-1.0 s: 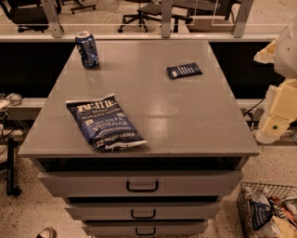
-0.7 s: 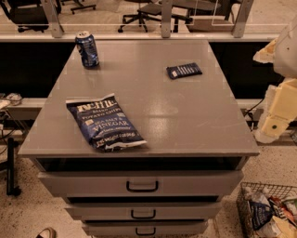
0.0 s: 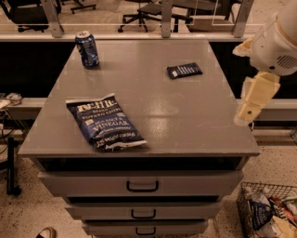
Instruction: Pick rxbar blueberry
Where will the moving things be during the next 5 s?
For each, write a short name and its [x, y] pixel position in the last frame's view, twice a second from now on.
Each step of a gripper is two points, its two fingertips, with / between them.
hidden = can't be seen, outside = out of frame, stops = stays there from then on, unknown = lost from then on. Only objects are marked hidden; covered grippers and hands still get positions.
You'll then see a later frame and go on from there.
robot gripper: [240, 122]/[234, 52] [217, 101]/[217, 43] [204, 89]/[211, 40] [194, 84]/[206, 43] [188, 84]/[201, 49] [182, 83]/[196, 54] [179, 82]/[192, 58] [178, 80]/[189, 61] [178, 78]/[185, 65] [178, 77]/[184, 66] [178, 77]/[183, 66]

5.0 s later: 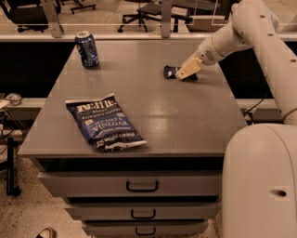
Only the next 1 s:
dark blue RXBAR snack bar: [181, 73] [187, 59] [199, 41]
robot gripper: [178, 77]/[183, 66] [185, 64]/[190, 52] [197, 47]/[203, 33]

